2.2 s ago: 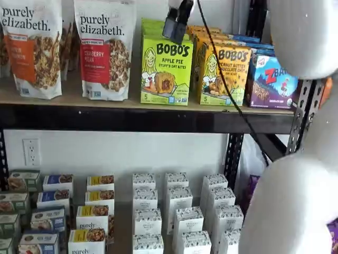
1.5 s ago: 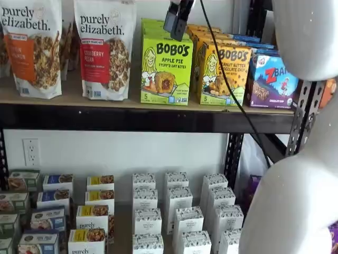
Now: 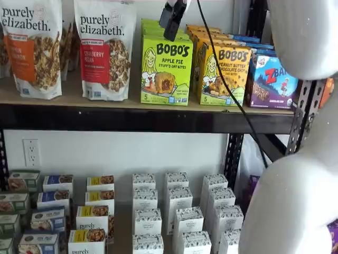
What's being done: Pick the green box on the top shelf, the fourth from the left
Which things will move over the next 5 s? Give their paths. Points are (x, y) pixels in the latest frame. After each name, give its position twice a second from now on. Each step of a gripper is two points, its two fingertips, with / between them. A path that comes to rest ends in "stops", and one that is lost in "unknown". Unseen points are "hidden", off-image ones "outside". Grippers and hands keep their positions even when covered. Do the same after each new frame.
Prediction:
robot gripper: (169, 40)/(163, 26) (170, 41)/(164, 28) (172, 44)/(165, 31) (172, 47)/(166, 34) (172, 51)/(166, 36) (171, 54)/(166, 38) (171, 56)/(166, 40) (171, 58)/(166, 41) (171, 59)/(166, 43) stops

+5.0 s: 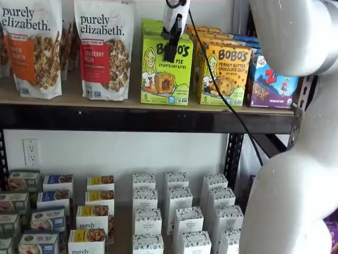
green Bobo's apple pie box: (166, 70) (166, 70) (166, 70) (166, 70) (166, 70) (166, 69) (165, 68) (166, 68) (167, 66) (170, 63) (174, 64)
robot gripper: (169, 61)/(165, 45) (168, 62)/(164, 47) (166, 63)/(164, 50) (165, 63)/(164, 53) (165, 63)/(164, 55) (164, 62)/(163, 54) (164, 61)/(163, 54) (164, 61)/(163, 53) (166, 56)/(165, 49) (169, 53)/(168, 46) (173, 53)/(171, 46)

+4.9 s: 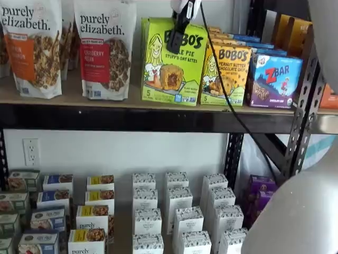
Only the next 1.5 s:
green Bobo's apple pie box: (173, 63) (177, 67) (181, 72) (183, 77)
robot gripper: (172, 52)/(171, 45) (176, 57)/(174, 49) (180, 63)/(177, 55) (182, 67)/(180, 59)

